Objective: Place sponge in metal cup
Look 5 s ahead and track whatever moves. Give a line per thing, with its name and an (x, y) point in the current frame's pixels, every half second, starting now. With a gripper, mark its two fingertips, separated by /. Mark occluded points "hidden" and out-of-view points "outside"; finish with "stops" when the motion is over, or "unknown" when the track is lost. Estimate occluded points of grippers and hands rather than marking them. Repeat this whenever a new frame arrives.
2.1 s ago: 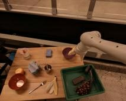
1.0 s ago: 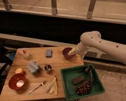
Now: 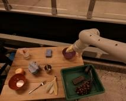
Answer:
robot's right gripper: (69, 52)/(81, 57) (59, 48)/(71, 51) (55, 47)/(67, 50) (55, 46)/(66, 49) (51, 46)/(62, 49) (47, 47)/(57, 50) (43, 48)/(53, 51) (43, 48)/(53, 51) (44, 48)/(54, 52) (45, 49)/(54, 53) (45, 51)/(54, 55)

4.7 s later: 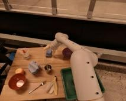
blue sponge: (49, 53) (49, 53) (47, 53) (46, 52) (46, 52) (46, 52) (46, 52) (46, 52) (46, 52) (44, 52) (44, 52)
robot's right gripper: (45, 50)/(54, 53) (44, 52)/(53, 55) (46, 53)/(51, 55) (48, 55)/(49, 55) (46, 52)/(50, 53) (45, 48)/(55, 51) (45, 47)/(56, 50) (44, 49)/(55, 52) (43, 50)/(53, 53) (45, 52)/(50, 53) (48, 52)/(49, 52)

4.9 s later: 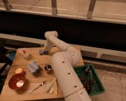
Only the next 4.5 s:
blue sponge: (44, 52) (43, 52) (43, 51) (45, 51) (50, 57) (51, 58) (50, 60) (50, 64) (48, 66) (48, 66)
robot's right gripper: (48, 52)/(49, 52) (48, 51)/(48, 51) (47, 48)/(47, 48) (50, 49)/(51, 49) (57, 54)/(58, 55) (57, 55)/(58, 55) (57, 57)/(58, 57) (56, 63)/(57, 63) (53, 64)/(56, 64) (50, 63)/(60, 65)

